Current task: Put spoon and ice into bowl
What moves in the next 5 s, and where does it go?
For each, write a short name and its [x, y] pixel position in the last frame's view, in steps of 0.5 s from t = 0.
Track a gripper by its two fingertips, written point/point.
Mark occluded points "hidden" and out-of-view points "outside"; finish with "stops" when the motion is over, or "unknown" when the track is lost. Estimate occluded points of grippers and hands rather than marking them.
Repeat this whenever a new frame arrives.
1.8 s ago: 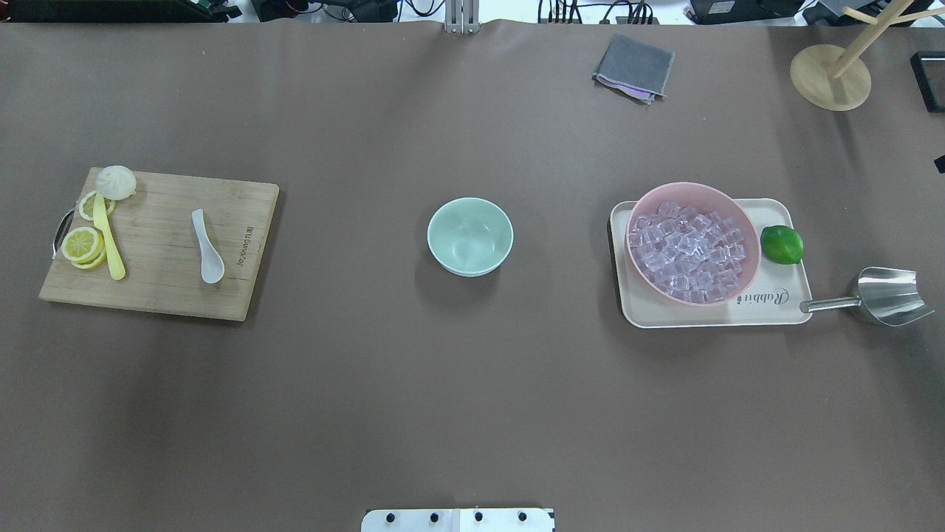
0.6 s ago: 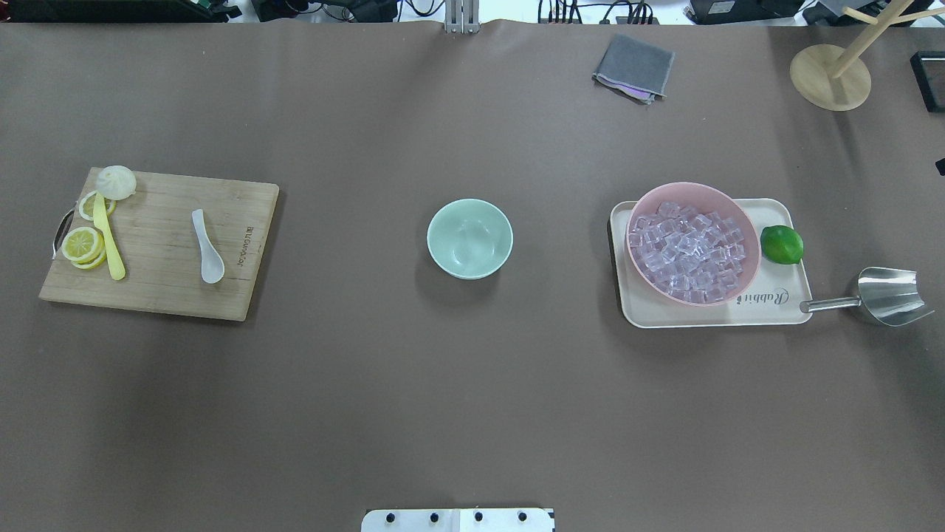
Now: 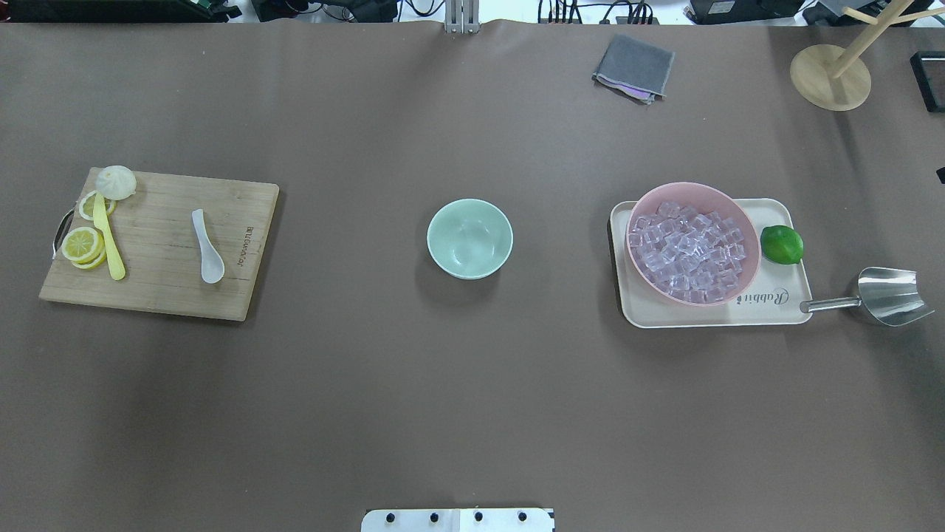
clear ice cube: [676, 241] [676, 241] [676, 241] [676, 241] [676, 241] [676, 241] [676, 241] [676, 241] [676, 241] [676, 241] [648, 217]
robot's left gripper: outside outside outside outside outside [58, 178]/[112, 170] [128, 199]/[182, 190] [143, 205]/[197, 196] [143, 206]/[197, 197] [142, 208]/[196, 199] [155, 223]/[203, 214]
robot's right gripper: [944, 180]/outside [941, 181]/outside [937, 184]/outside [931, 181]/outside [867, 178]/[913, 173] [769, 175]/[816, 177] [692, 195]/[740, 196] [663, 231]/[709, 231] [673, 240]/[701, 240] [674, 243]/[694, 243] [645, 214]/[664, 215]

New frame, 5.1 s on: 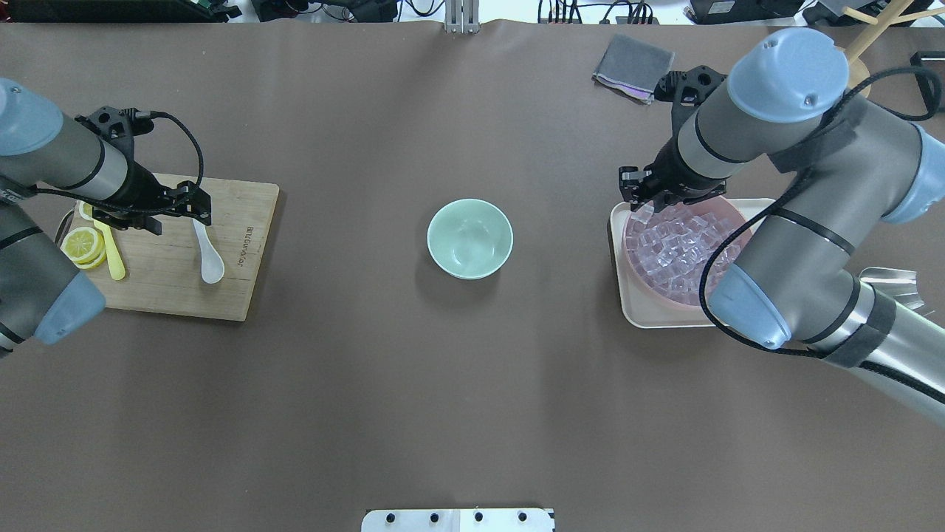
white ceramic spoon: [208, 248] [206, 254] [220, 254] [272, 240] [326, 226] [412, 225] [464, 239] [464, 233] stops
clear ice cube: [642, 213] [562, 211] [501, 213] [482, 223] [464, 233] [474, 257] hidden hidden hidden hidden hidden
robot's left gripper: [158, 225]/[205, 217] [180, 237]/[214, 231] [198, 238]/[208, 236] [234, 225]/[243, 223] [320, 205]/[329, 202] [402, 205]/[412, 201] [447, 219]/[457, 215] [396, 200]/[440, 187] [253, 172]/[303, 166] [66, 133]/[118, 139] outside
robot's right gripper: [636, 207]/[655, 207] [563, 195]/[582, 198] [490, 203]/[507, 208] [470, 213]/[487, 217] [466, 214]/[510, 224] [564, 199]/[621, 209] [655, 185]/[712, 191] [695, 180]/[752, 184] [775, 161]/[831, 157] [865, 145]/[917, 135] outside

